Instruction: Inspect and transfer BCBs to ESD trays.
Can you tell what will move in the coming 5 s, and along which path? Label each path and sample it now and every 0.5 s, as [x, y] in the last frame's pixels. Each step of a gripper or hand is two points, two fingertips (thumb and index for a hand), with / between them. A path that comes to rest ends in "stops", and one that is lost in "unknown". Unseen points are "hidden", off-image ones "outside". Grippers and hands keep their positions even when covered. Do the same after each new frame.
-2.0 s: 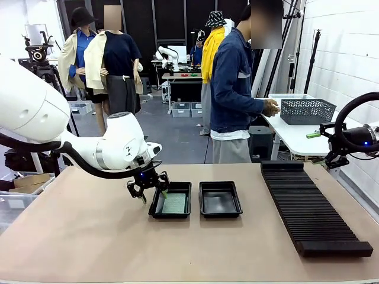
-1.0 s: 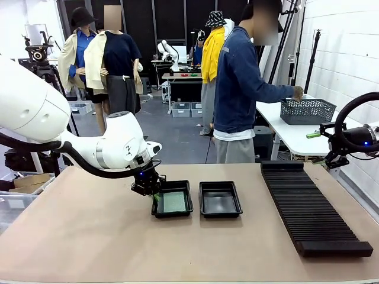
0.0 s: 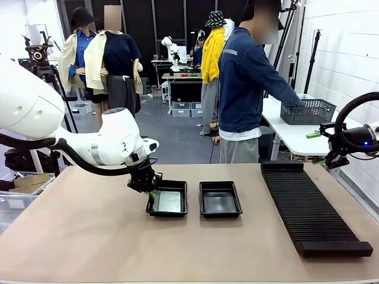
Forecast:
black plastic tray: [168, 198] [153, 199] [138, 201] [121, 201] [100, 201] [80, 201] [66, 202] [57, 202] [47, 203] [47, 206] [46, 207]
green circuit board: [169, 202] [156, 204] [141, 205] [125, 205] [105, 206] [86, 206] [72, 206] [63, 207] [53, 208] [53, 210] [52, 211]
green circuit board: hidden hidden hidden [311, 97] [307, 92] [303, 87] [301, 85] [301, 85] [301, 86] [302, 84] [305, 83]
hand on the left: outside outside outside outside outside [296, 75]/[306, 79] [295, 76]/[305, 80] [293, 78]/[302, 82] [292, 80]/[299, 84] [293, 79]/[299, 82] [295, 78]/[300, 81]
hand on the right: [308, 114]/[312, 119] [310, 112]/[314, 116] [313, 104]/[317, 108] [313, 95]/[316, 97] [311, 91]/[315, 93] [309, 86]/[314, 89] [308, 84]/[314, 87] [309, 84]/[314, 87] [310, 83]/[315, 88] [310, 80]/[315, 84] [310, 78]/[315, 82]
robot's left gripper: [154, 198]/[153, 198] [137, 199]/[137, 199] [122, 199]/[121, 199] [106, 199]/[105, 200] [82, 202]/[81, 202] [63, 202]/[63, 202] [52, 199]/[51, 199] [37, 202]/[36, 202] [32, 202]/[32, 202] [37, 200]/[27, 203] [38, 187]/[18, 192]

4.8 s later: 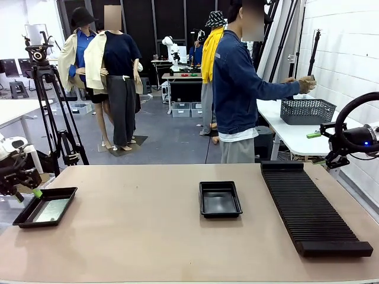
green circuit board: [305, 82] [304, 85] [289, 100] [266, 141] [296, 185] [303, 190] stops
hand on the left: [294, 78]/[300, 80] [295, 79]/[301, 82] [282, 96]/[288, 101] outside outside outside outside outside outside outside outside
hand on the right: [310, 78]/[316, 83] [309, 79]/[314, 80] [287, 96]/[293, 101] [264, 130]/[267, 141] [296, 175]/[300, 182] [304, 180]/[310, 189] [300, 177]/[307, 188] [265, 155]/[267, 164] [243, 154]/[242, 160] [245, 153]/[244, 159] [249, 149]/[248, 154]
robot's left gripper: [38, 194]/[23, 199] [36, 180]/[12, 186] [36, 182]/[12, 188] [36, 181]/[12, 188] [36, 181]/[12, 188] [36, 181]/[12, 188] [36, 181]/[12, 188] [38, 180]/[15, 187] [33, 161]/[19, 177] [20, 153]/[19, 175] [9, 144]/[17, 167]

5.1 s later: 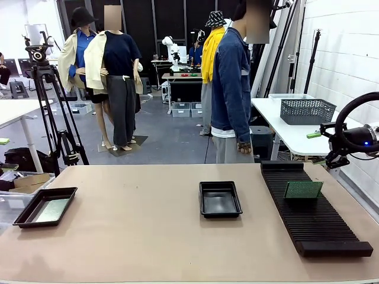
hand on the right: [250, 148]/[249, 153] [251, 149]/[249, 154] [254, 150]/[252, 155] [257, 151]/[254, 156] stops
robot's right gripper: [313, 162]/[308, 138] [313, 162]/[308, 138] [309, 160]/[303, 137] [312, 159]/[302, 149] [327, 167]/[328, 167] [326, 165]/[333, 169] [324, 166]/[336, 175] [315, 166]/[324, 179] [309, 173]/[318, 189] [308, 174]/[318, 190] [305, 173]/[314, 188]

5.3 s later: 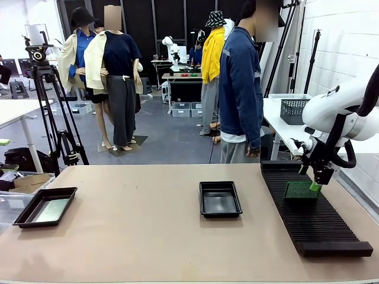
green circuit board: [303, 190] [303, 190] [302, 188] [302, 188] [302, 186] [296, 180] [289, 174] [270, 170] [247, 166] [236, 167] [231, 172]
robot's right gripper: [303, 175]/[313, 189] [300, 175]/[310, 189] [301, 180]/[307, 188] [305, 186]/[306, 188] [307, 186]/[307, 186] [303, 178]/[304, 178] [294, 172]/[294, 172] [269, 171]/[269, 171] [245, 160]/[244, 160] [236, 164]/[235, 164] [234, 170]/[234, 170]

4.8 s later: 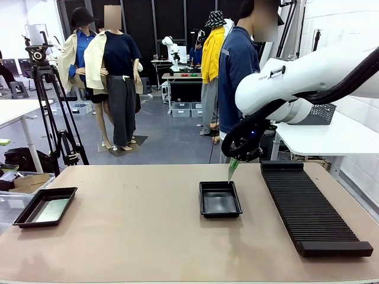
green circuit board: [233, 169] [229, 175] [226, 182] [220, 189] [216, 192] [216, 192] [216, 192] [215, 197] [216, 200] stops
robot's right gripper: [234, 167]/[233, 167] [232, 173]/[232, 173] [228, 184]/[227, 183] [220, 188]/[220, 187] [217, 193]/[217, 192] [217, 192]/[216, 192] [217, 192]/[216, 192] [218, 195]/[214, 192] [227, 189]/[211, 182] [241, 184]/[217, 177] [246, 183]/[221, 178]

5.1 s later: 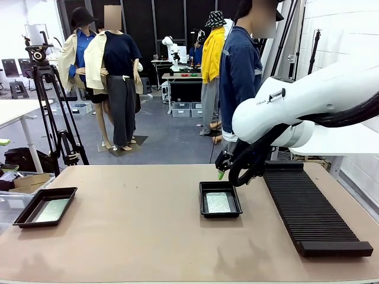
robot's left gripper: [9, 144]/[17, 167] [9, 144]/[17, 167] [9, 144]/[17, 167] [15, 140]/[23, 163] [38, 120]/[43, 145] [75, 118]/[71, 142] [112, 120]/[100, 143] [154, 132]/[134, 151] [178, 152]/[154, 167] [197, 166]/[172, 179] [207, 180]/[182, 189]
robot's right gripper: [246, 183]/[221, 178] [245, 184]/[220, 178] [245, 184]/[220, 178] [248, 178]/[223, 172] [273, 154]/[248, 143] [302, 150]/[281, 133] [320, 156]/[307, 134] [327, 165]/[317, 143] [326, 167]/[319, 144] [324, 172]/[318, 149] [323, 170]/[318, 147]

